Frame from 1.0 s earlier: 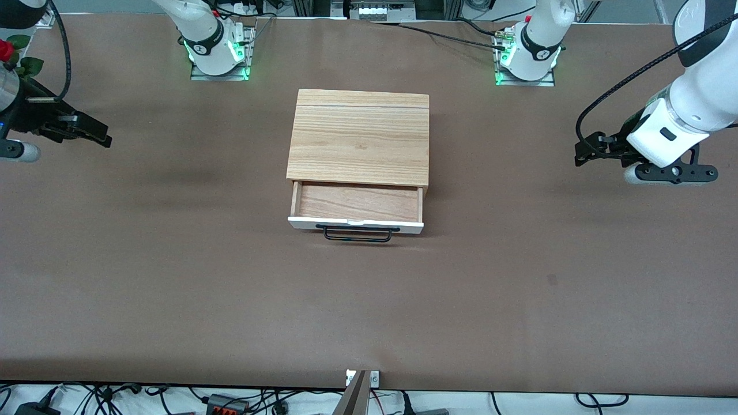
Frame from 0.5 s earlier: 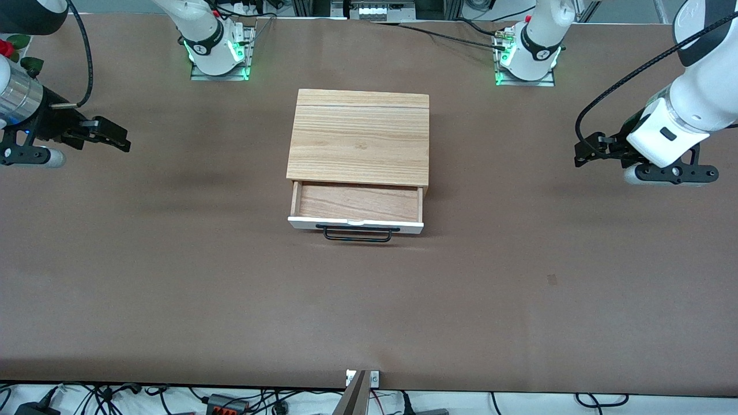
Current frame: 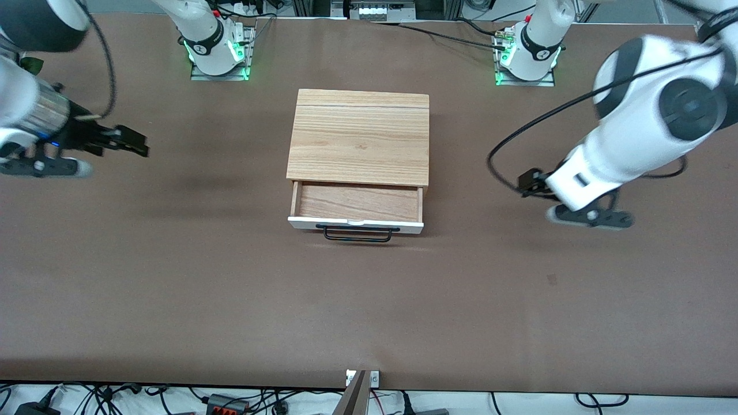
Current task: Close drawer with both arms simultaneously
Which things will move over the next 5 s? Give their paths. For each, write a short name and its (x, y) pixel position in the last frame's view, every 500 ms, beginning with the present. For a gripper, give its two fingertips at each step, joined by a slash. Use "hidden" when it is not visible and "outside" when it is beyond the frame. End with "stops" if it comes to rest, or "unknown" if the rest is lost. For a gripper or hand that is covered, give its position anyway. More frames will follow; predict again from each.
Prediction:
white-front wooden drawer: (357, 186) (357, 186) (357, 186) (357, 186) (357, 183) (358, 176) (359, 161) (359, 150) stops
robot's left gripper: (524, 194)/(567, 199) (470, 228)/(509, 234) (433, 254)/(468, 259) (410, 239)/(443, 245) (409, 230)/(441, 236) (409, 223)/(441, 229) (406, 203)/(438, 210) (404, 195)/(436, 202) (408, 195)/(439, 202) (414, 205)/(445, 210) (458, 229)/(493, 232)
robot's right gripper: (104, 153)/(145, 153) (192, 212)/(226, 209) (254, 242)/(284, 239) (277, 243)/(307, 239) (291, 237)/(322, 232) (292, 228)/(322, 223) (293, 210)/(322, 205) (294, 201)/(323, 196) (294, 199)/(324, 193) (290, 204)/(320, 196) (216, 201)/(255, 192)

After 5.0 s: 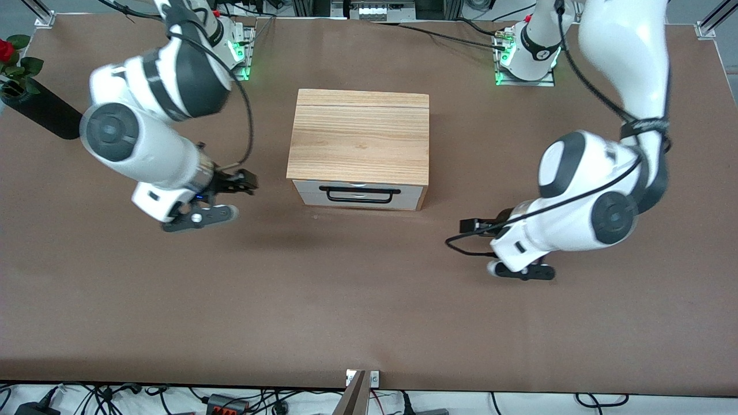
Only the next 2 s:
robot's left gripper: (462, 229)/(497, 232) (524, 213)/(563, 213) (574, 187)/(619, 185) (586, 187)/(635, 183) (583, 186)/(633, 183)
robot's right gripper: (210, 199)/(249, 191) (121, 175)/(168, 173) (103, 154)/(147, 153) (80, 140)/(122, 142) (83, 137)/(127, 138)

